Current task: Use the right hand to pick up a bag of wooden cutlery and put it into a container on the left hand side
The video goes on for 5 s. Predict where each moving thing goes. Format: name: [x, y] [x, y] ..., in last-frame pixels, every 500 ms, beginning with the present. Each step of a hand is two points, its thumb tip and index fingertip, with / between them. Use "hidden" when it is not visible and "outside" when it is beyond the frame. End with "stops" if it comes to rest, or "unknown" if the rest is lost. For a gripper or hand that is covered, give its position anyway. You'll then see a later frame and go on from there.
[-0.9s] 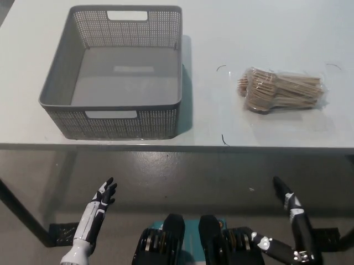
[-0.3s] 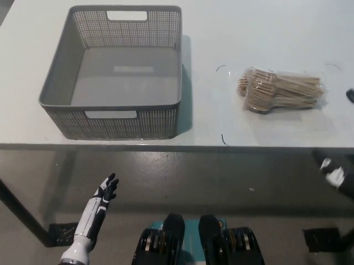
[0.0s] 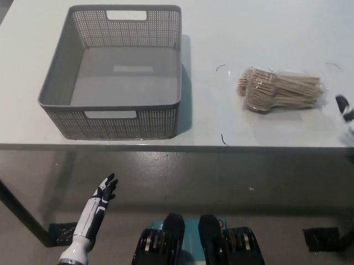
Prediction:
bag of wooden cutlery: [281, 91] [281, 91] [281, 91] [281, 91] [281, 91] [281, 91] [281, 92] [281, 93] [281, 89] [282, 53] [270, 10]
left robot hand: [114, 195]/[113, 173] [111, 193]/[110, 171] [113, 193]/[112, 172] [114, 193]/[113, 172] [117, 194]/[116, 173] [118, 195]/[119, 174] [119, 196]/[121, 175] [121, 198]/[122, 176] [125, 200]/[124, 176] [126, 200]/[125, 174] [127, 199]/[126, 172]
right robot hand: [338, 97]/[353, 36] [315, 65]/[332, 0] [304, 78]/[310, 25] [298, 95]/[299, 49] [292, 97]/[294, 54] [284, 101]/[288, 61] [276, 111]/[284, 72] [277, 112]/[283, 77] [276, 105]/[280, 72] [272, 67]/[286, 38] [252, 20]/[278, 3]

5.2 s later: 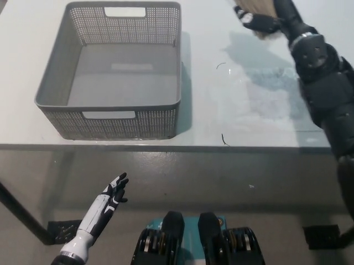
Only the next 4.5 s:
bag of wooden cutlery: [256, 0] [160, 0] [98, 29] [106, 60] [120, 86] stops
left robot hand: [127, 200]/[126, 173] [129, 203]/[127, 176] [132, 205]/[131, 178] [132, 206]/[132, 178] [134, 204]/[134, 179] [134, 199]/[136, 181] [134, 200]/[136, 183] [132, 202]/[133, 183] [125, 201]/[124, 175] [122, 189]/[120, 164]
right robot hand: [235, 7]/[262, 0] [141, 6]/[170, 0] [92, 48]/[112, 11] [104, 65]/[108, 28] [118, 60]/[119, 19] [138, 40]/[151, 1] [179, 45]/[210, 9] [233, 124]/[266, 63] [251, 188]/[285, 136] [252, 211]/[283, 166]

